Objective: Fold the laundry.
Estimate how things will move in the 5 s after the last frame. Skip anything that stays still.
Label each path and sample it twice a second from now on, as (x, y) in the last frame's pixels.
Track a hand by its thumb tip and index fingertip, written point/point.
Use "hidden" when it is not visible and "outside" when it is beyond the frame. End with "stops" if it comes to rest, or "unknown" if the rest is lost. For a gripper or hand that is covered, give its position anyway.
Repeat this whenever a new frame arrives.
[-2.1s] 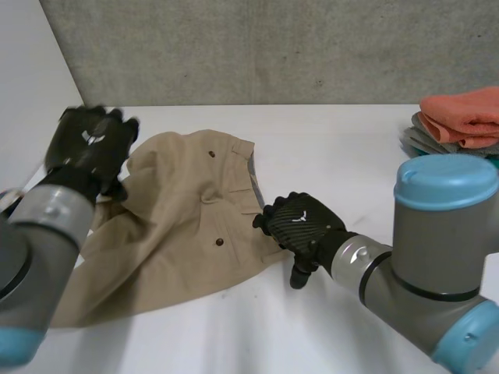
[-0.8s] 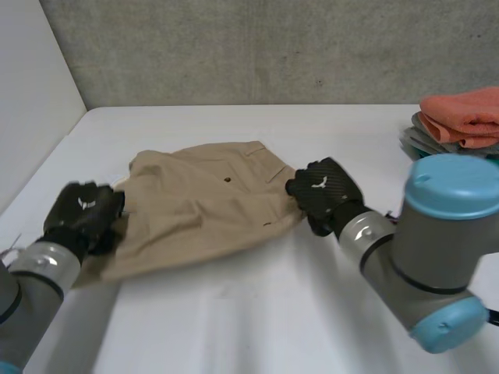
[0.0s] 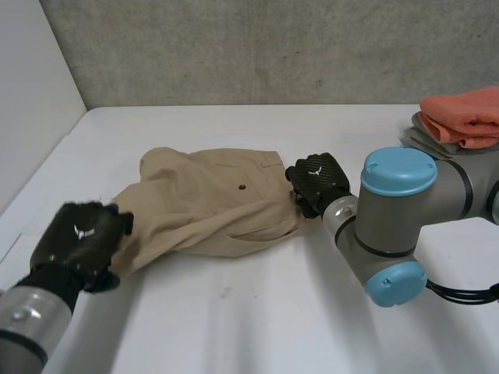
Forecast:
khaki shorts: (203, 206) (203, 207) (200, 150) (215, 129) (251, 201) (260, 219) (261, 221) (266, 215) (268, 207) (269, 207) (290, 234)
left robot hand: (113, 282)/(127, 229) (122, 286)/(137, 235) (129, 263)/(141, 226) outside (173, 122)/(178, 94) (158, 165)/(165, 118) (151, 295)/(165, 249) (159, 280)/(169, 242) (157, 234)/(162, 210) (151, 213)/(155, 195) (144, 281)/(156, 260)
right robot hand: (305, 211)/(290, 177) (304, 211)/(288, 176) (306, 208)/(289, 172) outside (360, 140)/(346, 104) (375, 188)/(348, 133) (370, 266)/(342, 226) (372, 270)/(345, 233) (370, 270)/(345, 224) (365, 272)/(345, 239) (426, 257)/(394, 226)

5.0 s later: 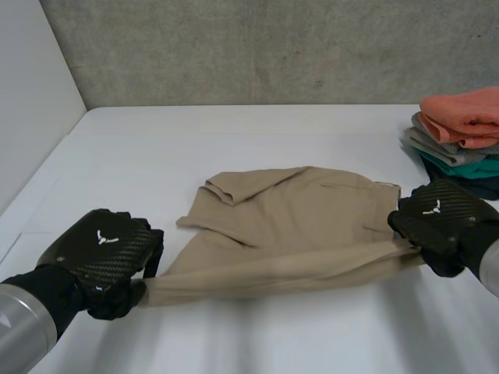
khaki shorts: (288, 235) (288, 159) (271, 109) (274, 201) (278, 211) (287, 166) (288, 182) (287, 183) (319, 201) (281, 207) (280, 207)
left robot hand: (139, 292)/(151, 271) (167, 137)/(178, 114) (158, 127)/(174, 99) (170, 265)/(197, 225) (186, 225)/(209, 189) (203, 132)/(212, 111) (199, 150)/(211, 79) (194, 179)/(206, 110) (183, 170)/(193, 94) (196, 169)/(205, 93) (261, 195)/(279, 131)
right robot hand: (429, 261)/(396, 229) (399, 151)/(382, 125) (380, 112)/(365, 85) (379, 236)/(352, 204) (397, 231)/(373, 201) (376, 153)/(366, 127) (384, 207)/(371, 148) (388, 200)/(381, 176) (396, 197)/(379, 170) (246, 214)/(229, 175) (324, 203)/(309, 142)

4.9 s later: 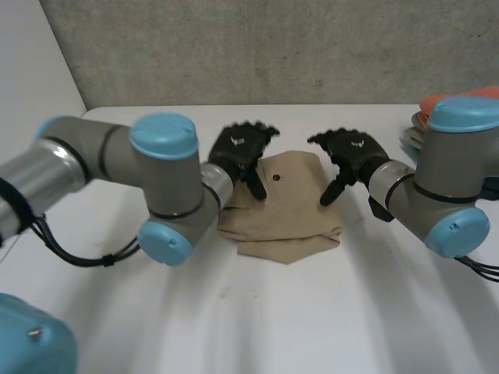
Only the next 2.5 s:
khaki shorts: (281, 207) (276, 204) (271, 201) (267, 197) (320, 91) (352, 27)
left robot hand: (260, 196)/(276, 132) (265, 195)/(292, 125) (270, 195)/(308, 117) (275, 194)/(324, 110) (265, 173)/(313, 83) (258, 160)/(306, 66)
right robot hand: (325, 202)/(310, 140) (318, 208)/(302, 151) (310, 214)/(294, 163) (302, 220)/(285, 174) (361, 104)/(353, 69) (396, 35)/(394, 6)

